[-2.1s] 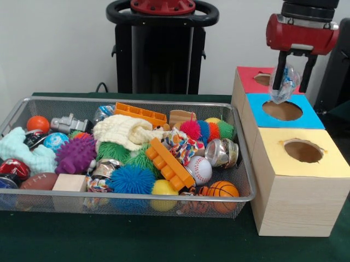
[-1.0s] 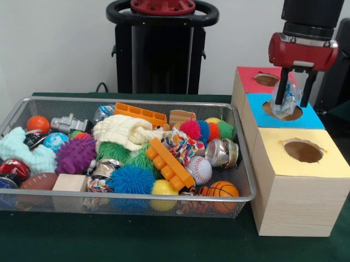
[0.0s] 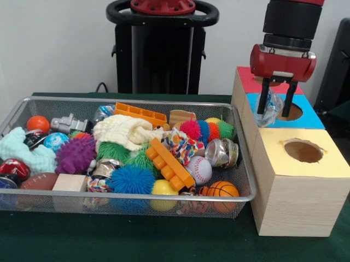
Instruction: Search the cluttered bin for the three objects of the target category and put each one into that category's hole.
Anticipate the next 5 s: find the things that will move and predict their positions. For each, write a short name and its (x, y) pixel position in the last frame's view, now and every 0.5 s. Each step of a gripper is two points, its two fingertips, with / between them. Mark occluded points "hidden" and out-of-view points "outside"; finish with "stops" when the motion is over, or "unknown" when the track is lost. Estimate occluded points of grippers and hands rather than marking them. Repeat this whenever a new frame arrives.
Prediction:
crushed clear plastic bottle: (269, 108) (287, 106) (277, 104) (235, 97) (238, 88) (252, 76) (244, 60) (242, 65) (245, 72) (256, 71) (273, 71)
gripper: (276, 116)/(264, 115) (293, 114)/(282, 113) (286, 112)/(275, 110) (241, 105)/(230, 103) (245, 95)/(235, 93) (258, 83)/(248, 82) (250, 69)/(240, 68) (247, 75)/(237, 73) (249, 82)/(239, 81) (266, 80)/(255, 79) (283, 77)/(273, 76)

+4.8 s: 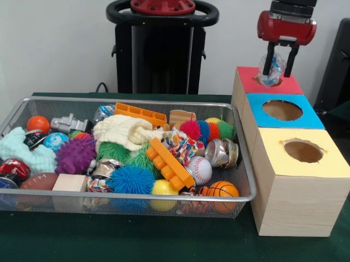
crushed clear plastic bottle: (272, 69) (276, 73) (269, 89) (288, 98) (299, 104) (293, 105) (287, 108) hidden hidden hidden hidden
gripper: (279, 77)/(270, 76) (282, 81)/(272, 80) (275, 98)/(265, 97) (297, 109)/(287, 108) (305, 112)/(296, 111) (300, 114)/(290, 113) (292, 116)/(276, 114) (282, 122)/(262, 119) (279, 114)/(260, 112) (290, 95)/(271, 94) (217, 108)/(195, 106)

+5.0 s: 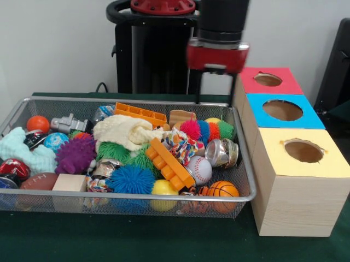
gripper: (217, 108)/(196, 106) (116, 113)/(96, 109) (79, 106)/(61, 101) (98, 93)/(81, 90) (95, 80)/(78, 78) (80, 78)/(64, 75) (94, 82)/(77, 80) (107, 89)/(90, 87) (122, 93)/(105, 93) (121, 95)/(104, 95) (100, 90)/(84, 89)

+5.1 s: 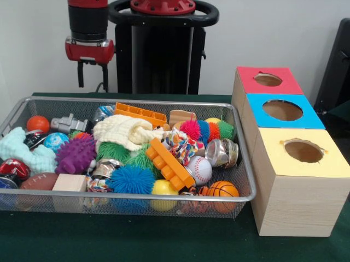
gripper: (99, 89)/(82, 88) (95, 83)/(77, 82) (97, 92)/(79, 90) (81, 107)/(63, 105) (77, 122)/(57, 119) (101, 135)/(81, 133) (119, 137)/(100, 136) (93, 129)/(74, 127) (49, 105)/(32, 101) (61, 99)/(44, 95) (90, 91)/(74, 89)

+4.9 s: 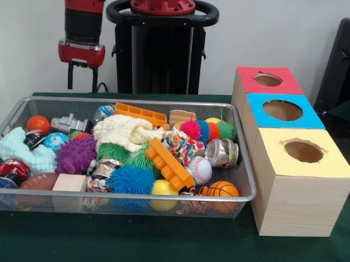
gripper: (88, 93)/(72, 90) (101, 89)/(85, 87) (109, 85)/(92, 83) (115, 86)/(99, 85) (113, 87)/(96, 86) (104, 93)/(88, 93) (99, 97)/(82, 96) (118, 103)/(100, 104) (134, 112)/(116, 112) (123, 119)/(104, 120) (109, 129)/(91, 129)

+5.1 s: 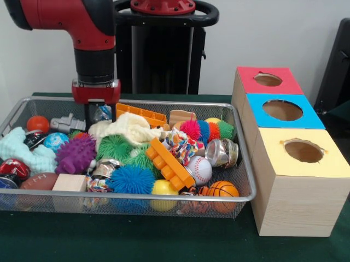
crushed clear plastic bottle: (103, 115) (106, 115) (106, 115) (107, 115) (116, 114) (125, 114) (125, 114) (136, 114) (151, 114) stops
long orange toy brick: (141, 116) (141, 116) (141, 116) (142, 116) (144, 116) (147, 116) (147, 116) (148, 116) (151, 116) stops
gripper: (108, 130)/(91, 130) (92, 128)/(74, 128) (83, 115)/(67, 113) (87, 114)/(70, 112) (105, 116)/(89, 114) (109, 116)/(93, 114) (110, 114)/(93, 111) (121, 114)/(105, 111) (138, 114)/(122, 112) (139, 114)/(123, 112) (136, 114)/(125, 112)

